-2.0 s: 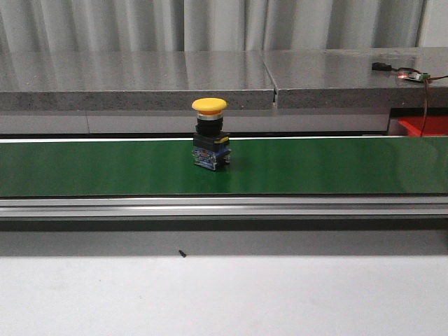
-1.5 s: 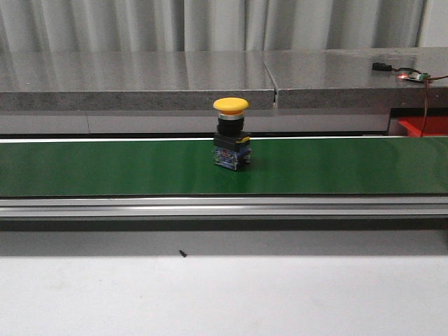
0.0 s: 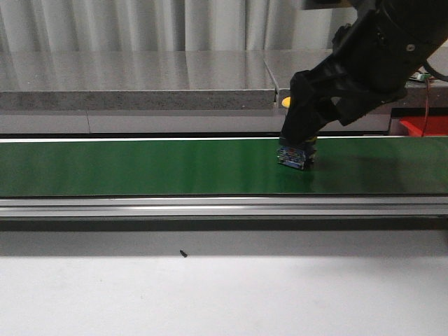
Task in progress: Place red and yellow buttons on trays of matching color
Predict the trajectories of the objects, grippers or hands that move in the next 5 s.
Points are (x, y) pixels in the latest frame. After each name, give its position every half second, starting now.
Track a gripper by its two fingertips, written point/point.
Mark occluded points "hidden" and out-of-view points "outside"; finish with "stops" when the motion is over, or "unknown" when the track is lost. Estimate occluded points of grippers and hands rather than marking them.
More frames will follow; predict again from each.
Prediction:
yellow push button: (298, 133) (308, 132) hidden hidden hidden hidden hidden hidden hidden hidden hidden
robot's right gripper: (298, 133)/(339, 120) (294, 126)/(317, 121) (379, 82)/(409, 84) outside outside stops

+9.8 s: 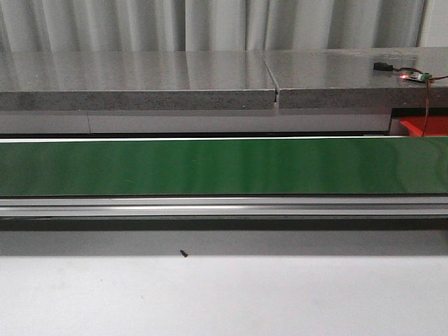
red push button: hidden hidden hidden hidden hidden hidden hidden (4, 149) (15, 143) (32, 142) (52, 142)

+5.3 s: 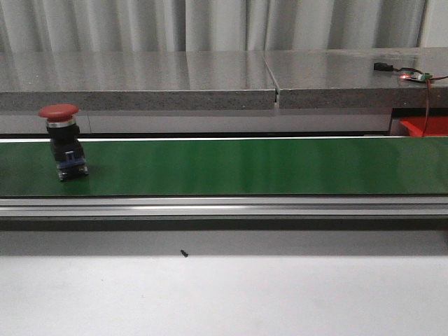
red push button: (65, 141) (86, 141) (110, 141) (132, 141) (154, 141) (175, 141) (195, 141) (214, 139) (223, 136) hidden hidden
yellow push button: hidden hidden hidden (1, 153) (5, 147) (14, 141) (31, 140) (50, 140) (70, 139) (88, 139) (107, 139)
robot's right gripper: outside outside outside outside outside (308, 49)/(364, 47) (214, 92)/(267, 88) (185, 130)/(225, 123) (208, 113)/(233, 109) (383, 23)/(408, 23) outside

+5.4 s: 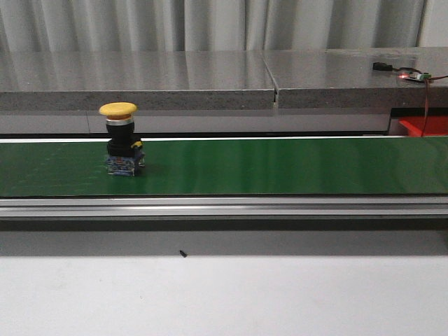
yellow push button: (122, 139) (139, 139) (159, 139) (177, 139) (195, 139) (217, 139) (237, 138) (256, 138) (275, 133) (301, 106) (327, 79)
robot's right gripper: outside outside outside outside outside outside (414, 47)/outside (354, 126)/(384, 112) (301, 112)/(328, 105) (289, 118)/(306, 115) (289, 66)/(309, 65)

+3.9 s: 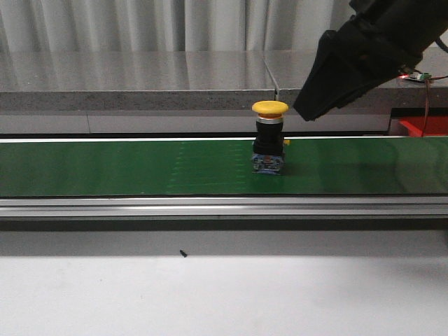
yellow push button: (270, 138) (296, 111) (322, 84) (343, 63) hidden hidden hidden hidden hidden hidden hidden
robot's right gripper: (309, 110)/(336, 102) (286, 120)/(309, 115) (285, 90)/(305, 88) (378, 35)/(402, 39) outside outside stops

